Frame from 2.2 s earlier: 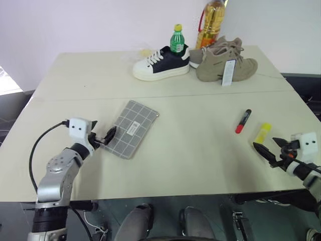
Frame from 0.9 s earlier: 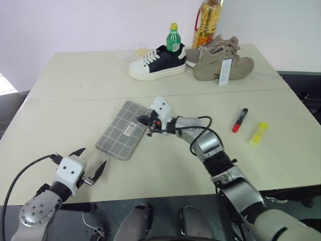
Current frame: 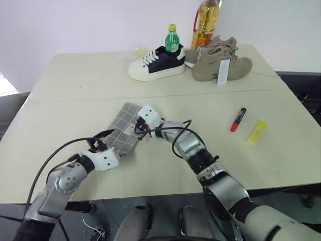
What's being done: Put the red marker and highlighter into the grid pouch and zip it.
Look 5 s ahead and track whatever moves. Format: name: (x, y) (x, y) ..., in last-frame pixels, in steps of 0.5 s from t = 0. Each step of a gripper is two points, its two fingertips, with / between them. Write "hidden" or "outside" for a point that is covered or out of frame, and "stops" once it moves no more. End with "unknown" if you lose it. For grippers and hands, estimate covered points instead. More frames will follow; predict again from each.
gray grid pouch: (124, 130) (124, 128) (141, 117) (149, 117) (153, 119) (170, 111) (172, 110) (178, 114) stops
red-capped black marker: (238, 119) (238, 119) (233, 119) hidden hidden hidden (239, 120) (239, 120) (227, 105) (214, 96) (209, 102)
left gripper: (114, 129)/(115, 144) (124, 136)/(123, 140) (136, 124)/(137, 125) (142, 123)/(144, 123) (145, 125)/(148, 126) (158, 122)/(160, 123) (160, 123)/(162, 124) (163, 128)/(164, 130) (161, 126)/(163, 128) stops
right gripper: (135, 128)/(136, 125) (138, 126)/(139, 122) (167, 110)/(179, 100) (176, 106)/(185, 98) (178, 105)/(180, 103) (164, 124)/(165, 121) (194, 119)/(203, 106) (225, 120)/(234, 106) (225, 108)/(230, 100) (217, 102)/(219, 98) (213, 108)/(215, 104)

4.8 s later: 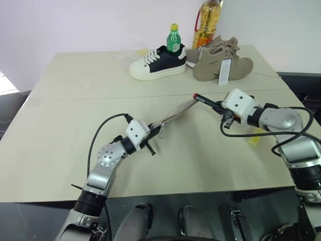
gray grid pouch: (177, 112) (177, 111) (177, 111) (177, 112) (178, 115) (179, 115) (177, 114) (179, 115) (179, 115) (179, 115) (182, 117)
red-capped black marker: (207, 101) (212, 102) (211, 104) (207, 108) (199, 115) (197, 118) (212, 103) (212, 103) (214, 104) (214, 106) (208, 114)
left gripper: (160, 125)/(162, 127) (160, 125)/(162, 127) (160, 125)/(162, 127) (161, 126)/(163, 128) (162, 129)/(164, 131) (163, 130)/(164, 132) (160, 127)/(161, 129) (161, 128)/(163, 130) (161, 128)/(163, 130) (161, 128)/(163, 130) (163, 130)/(165, 132)
right gripper: (211, 107)/(213, 103) (217, 108)/(219, 104) (216, 110)/(218, 105) (213, 113)/(215, 109) (206, 119)/(207, 115) (204, 121)/(204, 117) (219, 109)/(221, 104) (218, 109)/(220, 103) (219, 110)/(221, 104) (220, 112)/(222, 107) (213, 119)/(215, 113)

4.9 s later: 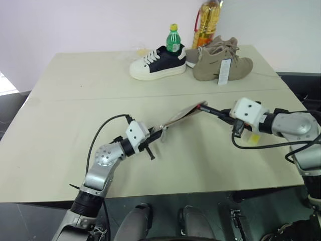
gray grid pouch: (181, 115) (185, 126) (187, 125) (194, 121) (197, 123) (186, 112) (184, 115) (185, 114) (190, 122) (190, 115) (190, 105)
red-capped black marker: (211, 111) (197, 126) (193, 124) hidden hidden (193, 111) hidden (191, 113) hidden hidden hidden
yellow highlighter: (257, 134) (257, 134) (259, 134) (261, 135) (261, 135) (221, 104) (219, 107) (218, 110) (210, 121) hidden hidden
left gripper: (162, 129)/(164, 131) (166, 136)/(167, 138) (167, 135)/(168, 137) (177, 134)/(178, 136) (179, 136)/(180, 138) (169, 124)/(171, 126) (168, 124)/(169, 126) (168, 124)/(169, 126) (170, 130)/(172, 132) (172, 123)/(174, 125) (174, 113)/(176, 115)
right gripper: (217, 116)/(219, 111) (198, 129)/(199, 123) (200, 126)/(201, 108) (251, 129)/(267, 117) (254, 138)/(258, 134) (223, 111)/(227, 104) (222, 115)/(226, 106) (221, 118)/(225, 109) (215, 126)/(216, 117) (201, 125)/(205, 115) (185, 121)/(194, 110)

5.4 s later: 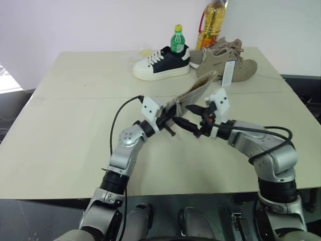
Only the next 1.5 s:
gray grid pouch: (190, 97) (184, 103) (181, 118) (180, 132)
left gripper: (175, 105)/(177, 106) (174, 108)/(176, 109) (167, 116)/(169, 117) (148, 129)/(159, 146)
right gripper: (172, 118)/(185, 106) (193, 106)/(194, 104) (226, 96)/(227, 94) (225, 134)/(237, 115)

